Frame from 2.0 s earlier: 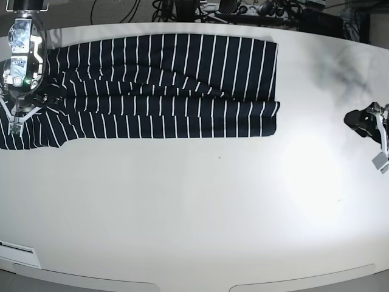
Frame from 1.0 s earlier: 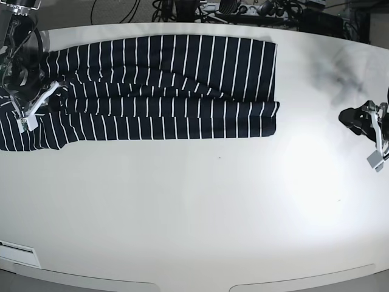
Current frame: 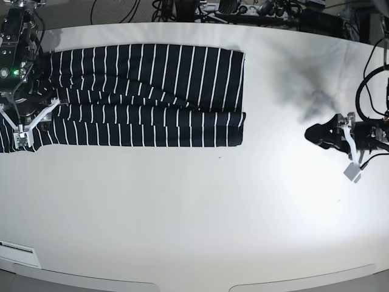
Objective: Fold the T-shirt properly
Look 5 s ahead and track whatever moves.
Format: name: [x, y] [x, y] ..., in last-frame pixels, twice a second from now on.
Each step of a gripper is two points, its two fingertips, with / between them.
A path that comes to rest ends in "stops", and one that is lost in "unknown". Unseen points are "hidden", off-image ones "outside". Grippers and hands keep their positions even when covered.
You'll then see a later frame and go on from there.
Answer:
robot's left gripper: [311, 145]/[303, 139] [265, 127]/[258, 123] [239, 103]/[230, 96] [231, 114]/[219, 112] [213, 109]/[202, 108] [251, 112]/[239, 111] [251, 112]/[239, 113] [225, 107]/[212, 108] [222, 109]/[209, 111] [212, 119]/[199, 121] [220, 128]/[219, 128]

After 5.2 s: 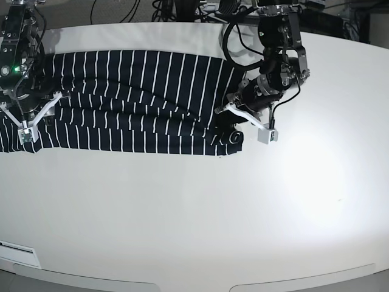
navy striped T-shirt: [117, 104] [139, 108] [160, 109] [163, 110] [154, 111] [138, 111] [128, 111] stops
robot's left gripper: [220, 128]/[219, 129] [262, 130]/[260, 130] [295, 129]/[293, 129] [281, 129]/[279, 129] [261, 125]/[260, 124] [229, 131]/[228, 129] [198, 133]/[197, 132] [189, 135]/[178, 120] [201, 145]/[190, 131] [236, 156]/[236, 156] [202, 120]/[202, 120]
robot's right gripper: [54, 127]/[39, 129] [65, 129]/[50, 132] [81, 127]/[72, 130] [84, 117]/[83, 117] [89, 115]/[88, 116] [89, 115]/[88, 115] stops

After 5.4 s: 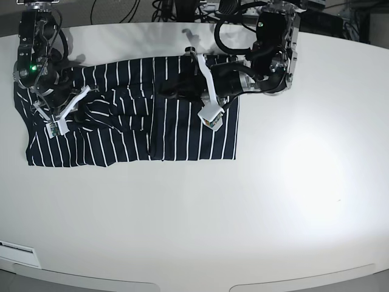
navy striped T-shirt: [128, 111] [128, 112] [133, 116] [153, 120] [167, 120] [172, 120] [174, 120] [171, 122] [151, 136] [125, 159] [156, 155]
robot's left gripper: [158, 94]/[158, 94] [186, 120]/[186, 119] [200, 117]/[200, 117] [233, 119]/[233, 118] [248, 119]/[248, 119] [248, 119]/[247, 119] [248, 119]/[247, 119] [246, 125]/[246, 125] [250, 147]/[239, 137] [249, 129]/[238, 120] [242, 129]/[231, 119]
robot's right gripper: [90, 112]/[88, 113] [89, 120]/[88, 120] [96, 143]/[82, 147] [60, 164]/[43, 163] [71, 134]/[61, 131] [98, 124]/[89, 126] [110, 118]/[102, 121] [105, 124]/[103, 124] [70, 147]/[68, 147] [63, 193]/[60, 193] [134, 172]/[132, 175]

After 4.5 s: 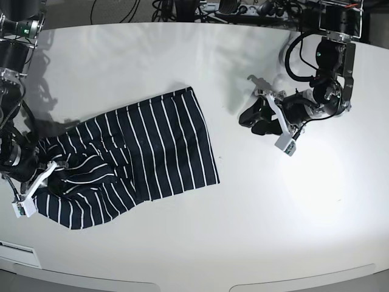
navy striped T-shirt: [125, 159] [156, 155] [177, 148] [194, 132] [193, 127] [195, 127] [197, 127] [202, 133] [210, 144] [210, 148] [218, 145]
robot's left gripper: [249, 129]/[238, 120] [242, 129]/[231, 119] [241, 129]/[230, 120] [240, 127]/[232, 120] [297, 169]/[297, 169] [211, 105]/[211, 105] [184, 92]/[183, 92] [204, 104]/[203, 104] [235, 135]/[235, 135] [246, 162]/[246, 161] [264, 164]/[263, 164]
robot's right gripper: [63, 193]/[60, 193] [134, 172]/[132, 175] [190, 141]/[183, 154] [244, 124]/[241, 141] [209, 181]/[208, 181] [198, 202]/[197, 203] [178, 220]/[177, 221] [164, 181]/[164, 182] [146, 141]/[146, 141] [161, 99]/[160, 99] [152, 120]/[151, 121]

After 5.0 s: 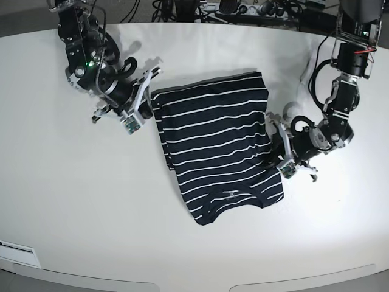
navy striped T-shirt: [218, 145] [220, 146] [213, 145] [224, 146] [226, 150] stops
robot's left gripper: [264, 164]/[263, 164] [285, 164]/[285, 164] [243, 162]/[243, 162] [253, 167]/[253, 167] [270, 201]/[270, 200] [257, 179]/[257, 179] [250, 140]/[250, 140] [275, 97]/[275, 96] [280, 12]/[280, 12] outside outside
robot's right gripper: [152, 120]/[151, 121] [151, 140]/[150, 140] [176, 109]/[176, 109] [186, 111]/[185, 111] [211, 112]/[211, 113] [177, 149]/[176, 150] [110, 140]/[109, 141] [85, 87]/[84, 88] [76, 18]/[75, 19] outside outside

